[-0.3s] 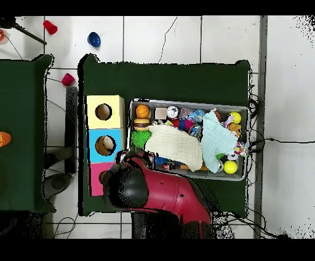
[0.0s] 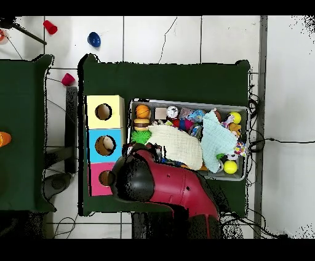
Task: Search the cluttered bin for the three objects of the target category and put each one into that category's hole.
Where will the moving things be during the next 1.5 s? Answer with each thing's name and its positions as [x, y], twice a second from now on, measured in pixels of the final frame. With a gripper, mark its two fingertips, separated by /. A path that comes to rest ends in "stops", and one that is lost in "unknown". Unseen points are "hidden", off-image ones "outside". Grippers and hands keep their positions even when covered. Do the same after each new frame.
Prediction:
robot gripper: [132, 149]/[157, 152] [152, 147]/[176, 150] [171, 148]/[194, 152] [182, 146]/[204, 151]

